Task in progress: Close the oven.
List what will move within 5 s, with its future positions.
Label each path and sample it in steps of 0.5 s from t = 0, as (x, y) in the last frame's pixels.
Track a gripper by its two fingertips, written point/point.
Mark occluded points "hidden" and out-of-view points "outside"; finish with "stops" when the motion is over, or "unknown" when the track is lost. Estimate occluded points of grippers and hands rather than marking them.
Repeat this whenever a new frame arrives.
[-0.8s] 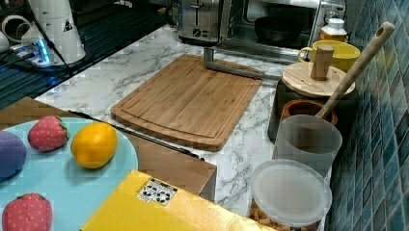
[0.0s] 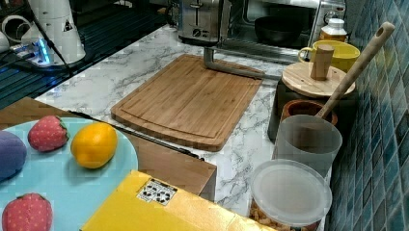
glass oven door with metal handle: (257, 55) (257, 55) (257, 55) (257, 55) (257, 55) (257, 55) (257, 55) (257, 55) (257, 54) (258, 49) (261, 42)
robot gripper: outside outside outside (240, 54)/(244, 53) (240, 72)/(244, 70) (239, 76)/(244, 75) (238, 73)/(243, 72) (236, 70)/(242, 69) (234, 67)/(240, 67) (237, 56)/(242, 56) (243, 40)/(248, 40)

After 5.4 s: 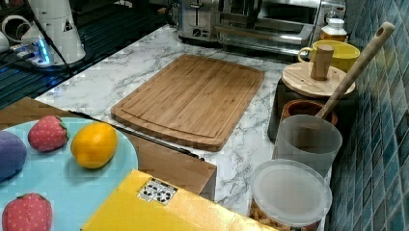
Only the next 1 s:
glass oven door with metal handle: (263, 36) (267, 28) (269, 23)

